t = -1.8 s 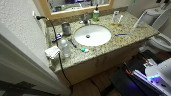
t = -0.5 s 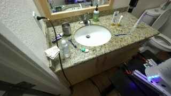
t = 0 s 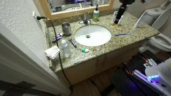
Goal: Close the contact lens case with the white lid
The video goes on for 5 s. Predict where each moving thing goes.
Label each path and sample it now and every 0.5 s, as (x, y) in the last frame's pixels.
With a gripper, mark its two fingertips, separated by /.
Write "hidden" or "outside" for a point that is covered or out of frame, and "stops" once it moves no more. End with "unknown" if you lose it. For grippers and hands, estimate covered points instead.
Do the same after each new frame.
gripper: (118, 18)/(116, 23) (112, 25)/(110, 31) (103, 35)/(102, 42) (102, 37)/(100, 44) (99, 43)/(97, 49) (99, 46)/(98, 53) (100, 46)/(98, 52) (100, 46)/(98, 52) (100, 46)/(97, 52) (98, 47)/(97, 50) (97, 48)/(96, 50)

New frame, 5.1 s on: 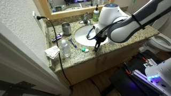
white lid: (96, 50) (91, 48) (91, 47) (89, 47) (88, 48) (87, 49) (86, 50) (86, 50) (86, 50) hidden hidden
gripper: (96, 48)/(95, 51) (91, 46)/(91, 49) (91, 44)/(90, 47) (89, 45)/(88, 48) (88, 47)/(88, 49) (87, 48)/(87, 50) (87, 48)/(86, 51) (86, 48)/(86, 51) (86, 47)/(85, 51) (86, 43)/(84, 51) (90, 48)/(87, 55)

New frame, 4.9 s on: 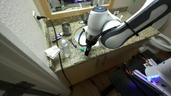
white lid: hidden hidden (88, 52) (88, 52) (88, 51) (87, 50) (87, 49) (87, 49) (86, 49) stops
gripper: (89, 47)/(86, 55) (89, 48)/(87, 55) (89, 51)/(88, 53) (89, 51)/(89, 53) (92, 49)/(91, 51) (90, 47)/(89, 50) (89, 48)/(88, 50) (89, 48)/(88, 50) (88, 48)/(87, 50) stops

